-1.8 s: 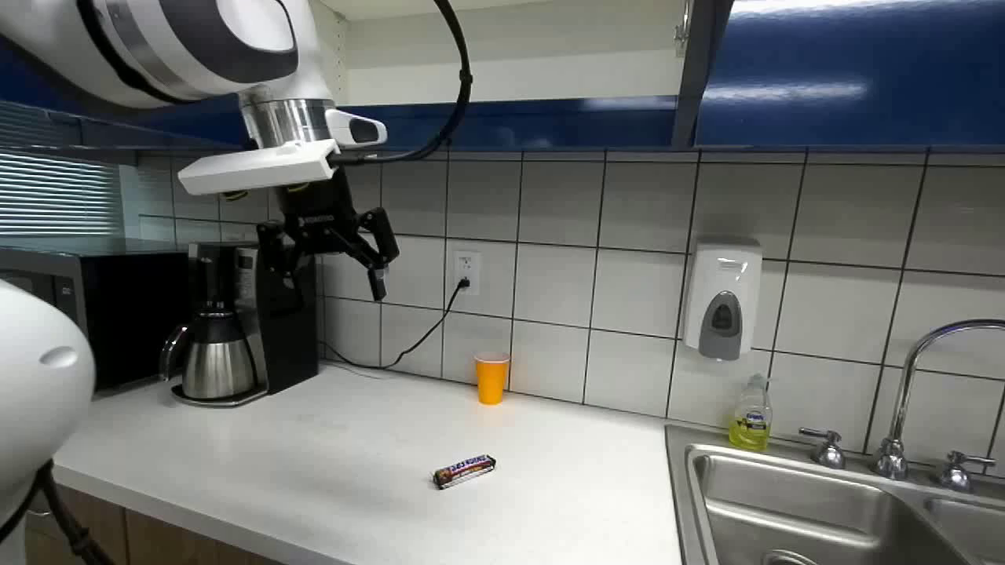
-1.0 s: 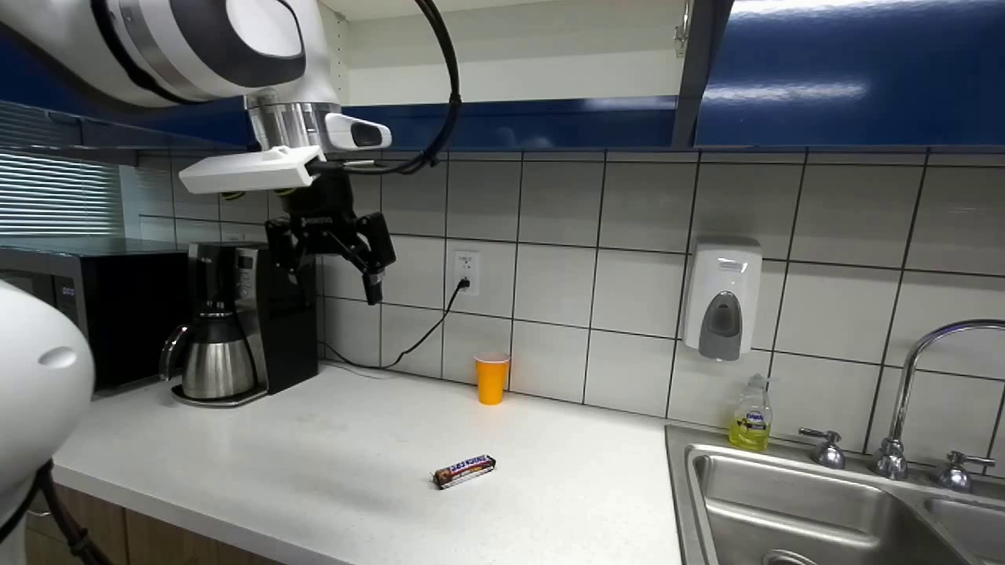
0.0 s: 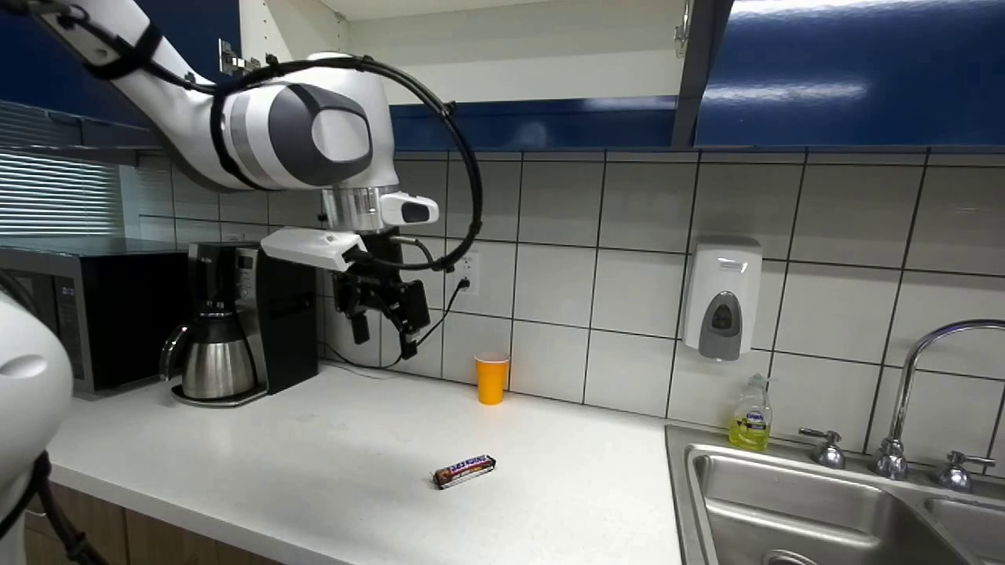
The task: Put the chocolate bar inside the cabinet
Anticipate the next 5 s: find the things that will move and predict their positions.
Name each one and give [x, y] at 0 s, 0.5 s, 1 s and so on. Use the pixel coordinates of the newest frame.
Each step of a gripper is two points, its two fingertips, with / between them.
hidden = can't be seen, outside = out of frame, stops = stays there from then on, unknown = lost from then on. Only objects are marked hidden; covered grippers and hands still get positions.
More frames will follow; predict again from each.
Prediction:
gripper: [410, 354]/[363, 342] [429, 384]/[387, 370] [441, 411]/[402, 395] [453, 435]/[416, 418] [460, 454]/[425, 435] [463, 466]/[431, 445] [471, 474]/[442, 453] [477, 478]/[449, 457] [476, 481]/[452, 463] [468, 477]/[460, 472] [464, 470]/[458, 466]

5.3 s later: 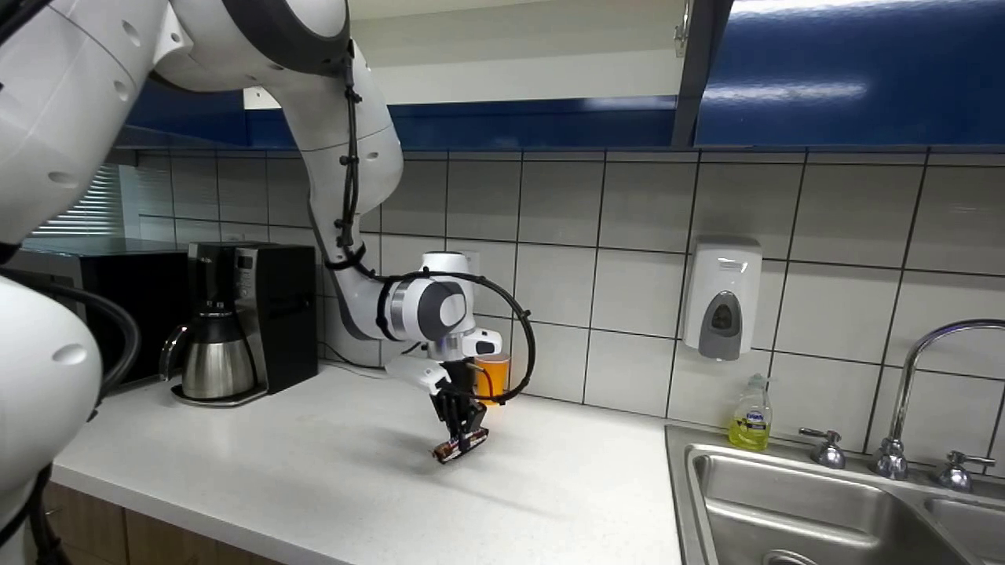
Snickers chocolate bar: [460, 446] [445, 425] [422, 406] [400, 359] [391, 265] [385, 130] [384, 28] [398, 2] [415, 7] [426, 26] [432, 54]
gripper: [464, 448]/[457, 445] [451, 427]/[441, 426] [430, 412]/[419, 413] [407, 364]/[395, 366] [401, 274]/[389, 276] [396, 123]/[383, 128] [395, 16]/[383, 24] outside [426, 6]/[416, 12] [435, 27]/[425, 32] [442, 57]/[432, 62]

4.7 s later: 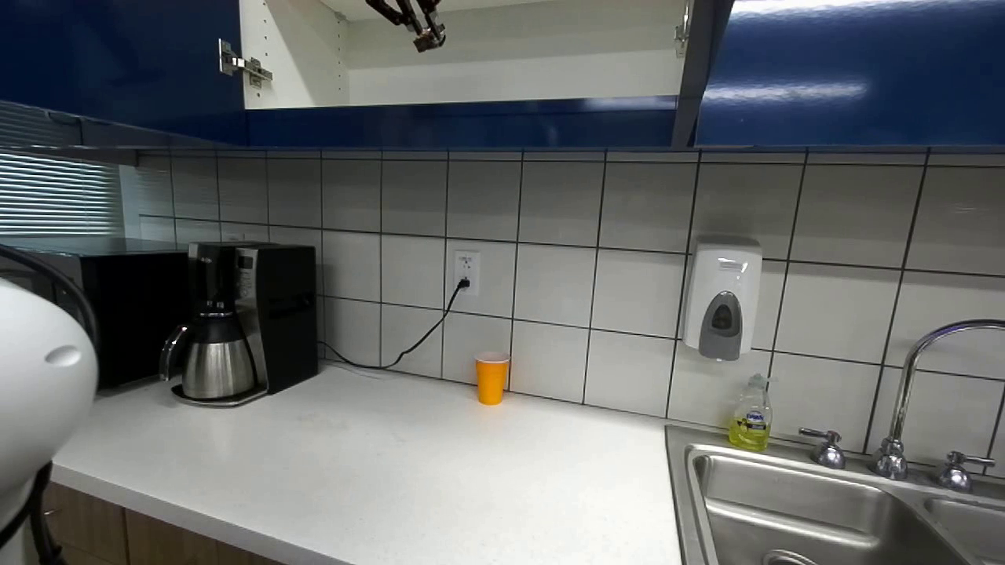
Snickers chocolate bar: [430, 36] [433, 70] [432, 88] [435, 89] [441, 93] [444, 99] stops
gripper: [439, 39]/[429, 44] [442, 72]/[433, 77] [439, 90]/[430, 94] [443, 90]/[433, 94] [449, 96]/[440, 100] [453, 99]/[445, 103] [464, 99]/[441, 109] [471, 78]/[433, 95] [461, 63]/[421, 80] [440, 43]/[396, 59] [420, 38]/[371, 52]

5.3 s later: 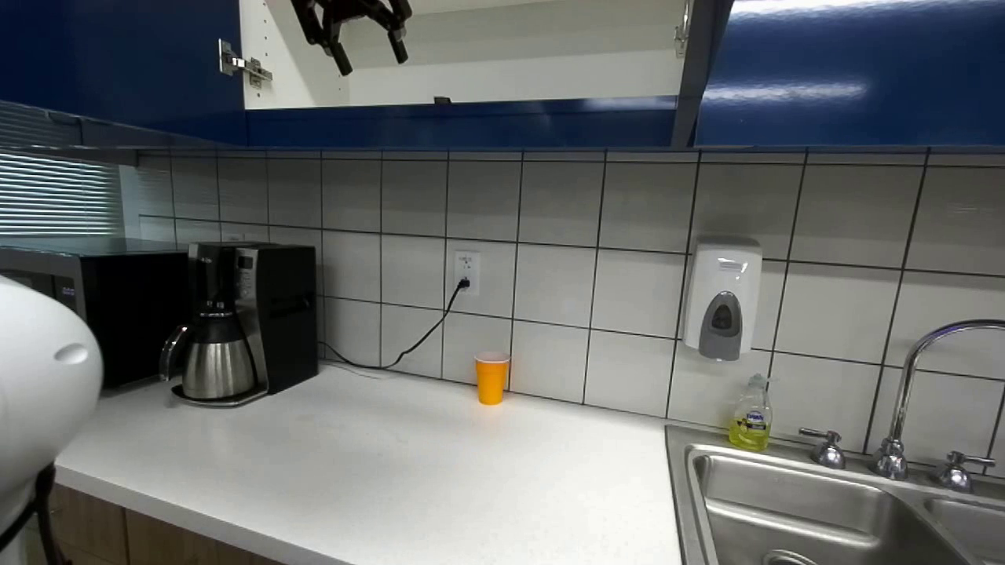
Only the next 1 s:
gripper: [403, 61]/[351, 74] [361, 138]/[301, 145] [346, 224]/[283, 229]

